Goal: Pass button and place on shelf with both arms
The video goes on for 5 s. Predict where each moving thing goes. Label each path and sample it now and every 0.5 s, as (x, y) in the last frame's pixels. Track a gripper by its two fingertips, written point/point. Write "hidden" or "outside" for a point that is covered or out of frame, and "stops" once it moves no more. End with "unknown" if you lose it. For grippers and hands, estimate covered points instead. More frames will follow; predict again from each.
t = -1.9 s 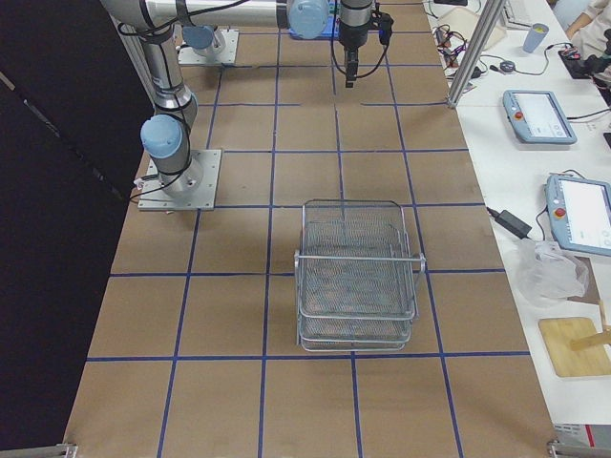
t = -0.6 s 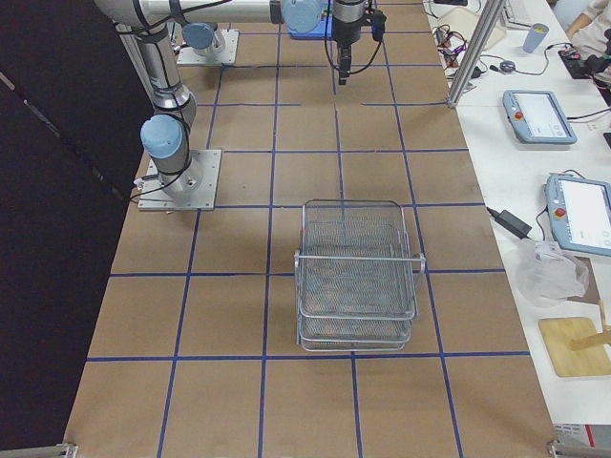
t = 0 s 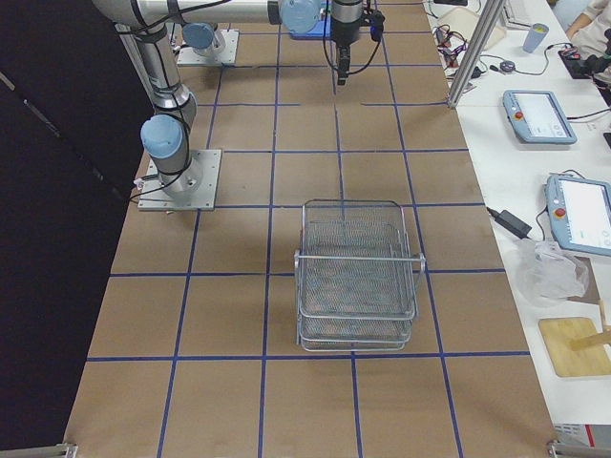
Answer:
robot's left gripper: outside outside outside outside outside outside (330, 9)/(348, 8) (329, 16)/(347, 16) (329, 20)/(347, 20) (329, 23)/(346, 23) (333, 25)/(341, 25)

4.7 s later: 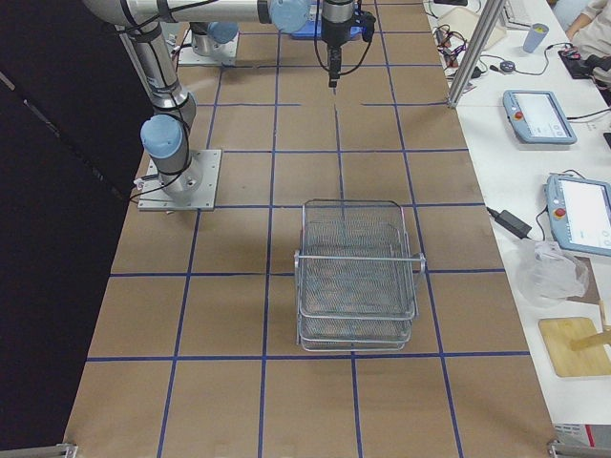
robot's left gripper: (330, 24)/(345, 24) (333, 24)/(341, 24) (334, 20)/(342, 20) (340, 17)/(348, 17) (342, 22)/(351, 22) (338, 31)/(348, 32) (338, 40)/(348, 41) (338, 45)/(349, 46) stops
robot's right gripper: (331, 67)/(332, 86) (332, 67)/(334, 87) (333, 67)/(336, 87) (333, 67)/(336, 87) (331, 66)/(338, 85) (328, 63)/(342, 80) (322, 61)/(344, 74) (310, 70)/(338, 78) (309, 67)/(338, 69) (318, 59)/(345, 58) (323, 53)/(349, 51)

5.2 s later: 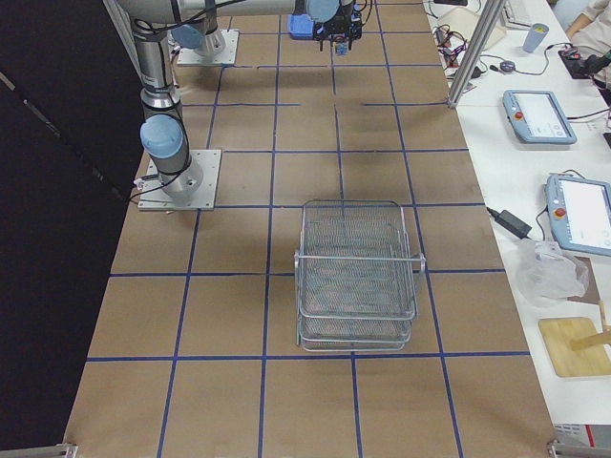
red-capped push button with blue base: (341, 46) (341, 46) (341, 46) (341, 46) (340, 45) (339, 44) (339, 44) (341, 47) (358, 76) (360, 131) (355, 197)
robot's left gripper: (334, 47)/(345, 47) (333, 46)/(345, 47) (333, 46)/(344, 46) (333, 45)/(344, 46) (333, 45)/(344, 45) (333, 44)/(344, 44) (330, 38)/(349, 38) (331, 30)/(355, 29) (335, 5)/(353, 10) outside outside
robot's right gripper: (322, 50)/(348, 49) (328, 47)/(355, 44) (328, 49)/(354, 47) (325, 49)/(351, 48) (331, 50)/(346, 50) (333, 50)/(344, 50) (333, 50)/(345, 49) (335, 52)/(347, 51) (354, 83)/(367, 84) (354, 142)/(368, 145) (342, 217)/(357, 221)

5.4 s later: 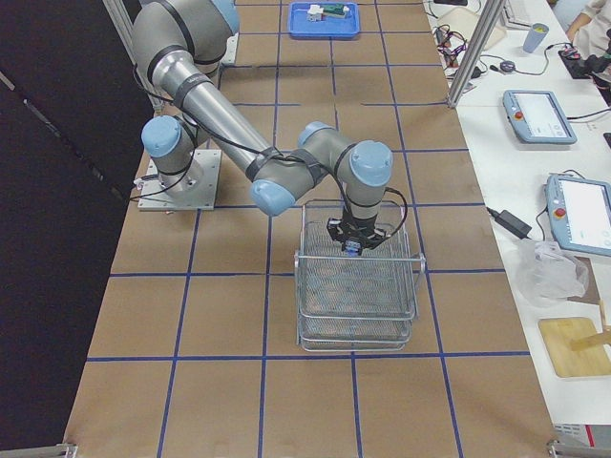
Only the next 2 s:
robot's right gripper: (344, 249)/(359, 252) (332, 232)/(353, 238) (328, 158)/(359, 171) (331, 85)/(355, 100) (334, 61)/(344, 79)

